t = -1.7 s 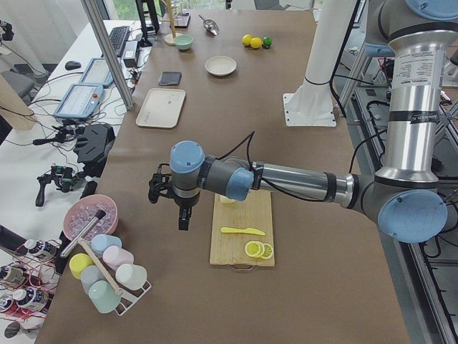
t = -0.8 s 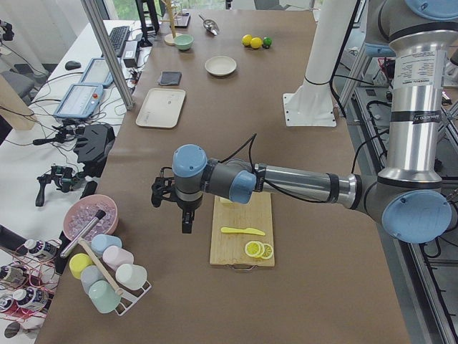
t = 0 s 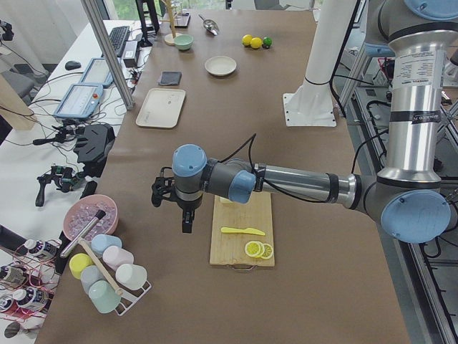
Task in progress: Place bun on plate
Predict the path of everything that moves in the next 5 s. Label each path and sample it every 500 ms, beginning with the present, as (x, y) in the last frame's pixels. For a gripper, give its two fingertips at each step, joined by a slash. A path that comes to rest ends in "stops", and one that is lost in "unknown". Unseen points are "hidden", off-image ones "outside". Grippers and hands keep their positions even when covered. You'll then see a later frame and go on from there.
robot's left gripper: (188, 229)/(191, 205) (184, 225)/(189, 201) (182, 223)/(189, 201) (179, 229)/(185, 207) (177, 227)/(185, 206) (176, 227)/(185, 205) (175, 224)/(182, 202) (174, 224)/(182, 202) (171, 221)/(179, 199) stops
robot's right gripper: (230, 9)/(231, 4) (230, 9)/(231, 4) (229, 9)/(230, 3) (227, 8)/(228, 2) (221, 21)/(221, 16) (222, 41)/(222, 35) (225, 58)/(226, 53) (225, 64)/(226, 59) (225, 63)/(225, 60) stops

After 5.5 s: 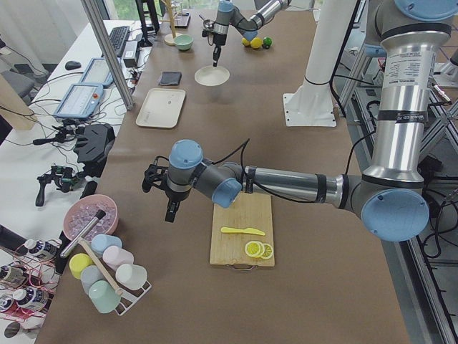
cream round plate: (212, 75) (216, 94) (220, 100) (223, 104) (226, 108) stops
robot's left gripper: (170, 219)/(177, 196) (169, 218)/(176, 196) (169, 218)/(176, 196) (172, 214)/(179, 193) (187, 194)/(190, 174) (209, 195)/(210, 177) (223, 208)/(224, 189) (226, 204)/(226, 187) (226, 201)/(227, 192) (226, 201)/(227, 194) (226, 193)/(226, 192)
robot's right gripper: (215, 68)/(215, 68) (219, 85)/(219, 85) (225, 94)/(226, 94) (228, 96)/(228, 95) (223, 86)/(225, 81) (218, 73)/(221, 68) stops

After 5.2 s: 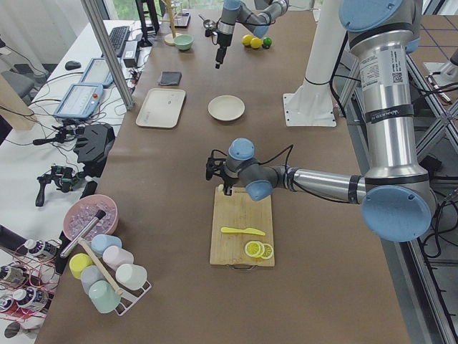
pale bun: (226, 189) (215, 172) (211, 152) (219, 127) (225, 109) (229, 104) stops
robot's left gripper: (225, 191)/(225, 189) (218, 181)/(218, 180) (202, 153)/(202, 150) (210, 124)/(210, 122) (227, 110)/(226, 108) (229, 106)/(228, 104) (229, 111)/(228, 104) (229, 108)/(227, 97) (210, 107)/(211, 95) (183, 127)/(186, 114) (163, 160)/(170, 146)
robot's right gripper: (218, 71)/(221, 66) (218, 71)/(221, 66) (218, 71)/(221, 66) (218, 71)/(221, 66) (216, 65)/(218, 60) (216, 45)/(217, 40) (222, 31)/(222, 25) (223, 26)/(223, 22) (226, 23)/(227, 18) (230, 20)/(230, 16) (231, 16)/(232, 12)

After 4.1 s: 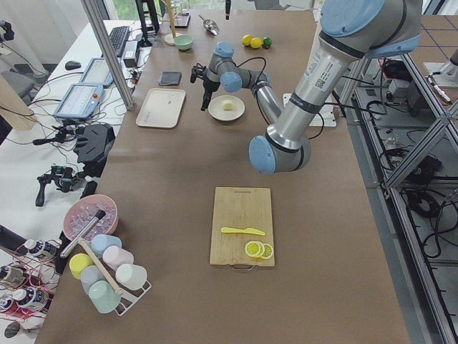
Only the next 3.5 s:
robot's left gripper: (202, 111)/(205, 99) (176, 133)/(180, 120) (159, 173)/(168, 158) (162, 216)/(171, 195) (170, 232)/(177, 208) (173, 235)/(179, 210) stops
robot's right gripper: (228, 22)/(228, 17) (230, 19)/(230, 15) (232, 15)/(233, 10) (233, 9)/(234, 5) (227, 7)/(229, 4) stops

